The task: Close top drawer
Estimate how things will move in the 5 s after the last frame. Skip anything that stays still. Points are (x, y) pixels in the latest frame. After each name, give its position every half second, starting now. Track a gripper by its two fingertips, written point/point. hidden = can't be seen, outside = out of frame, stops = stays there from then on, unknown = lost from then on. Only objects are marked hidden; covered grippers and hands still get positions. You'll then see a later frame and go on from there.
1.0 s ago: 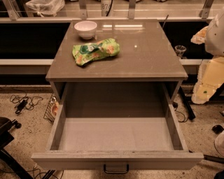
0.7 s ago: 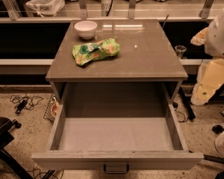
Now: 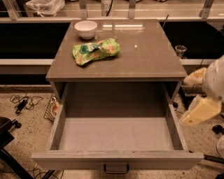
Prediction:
gray drawer with black handle: (117, 126) (117, 126) (117, 126) (117, 126) (117, 126) (116, 123) (116, 113) (115, 103) (115, 100) (115, 92) (115, 87)
white robot gripper with yellow fingers: (184, 82)/(181, 123) (177, 124)/(174, 141) (171, 168)/(172, 173) (169, 171)/(170, 176) (166, 175)/(167, 178) (156, 160)/(155, 164) (151, 146)/(151, 150) (145, 135)/(145, 138) (139, 125)/(139, 128) (135, 117)/(135, 120) (130, 108)/(129, 110)

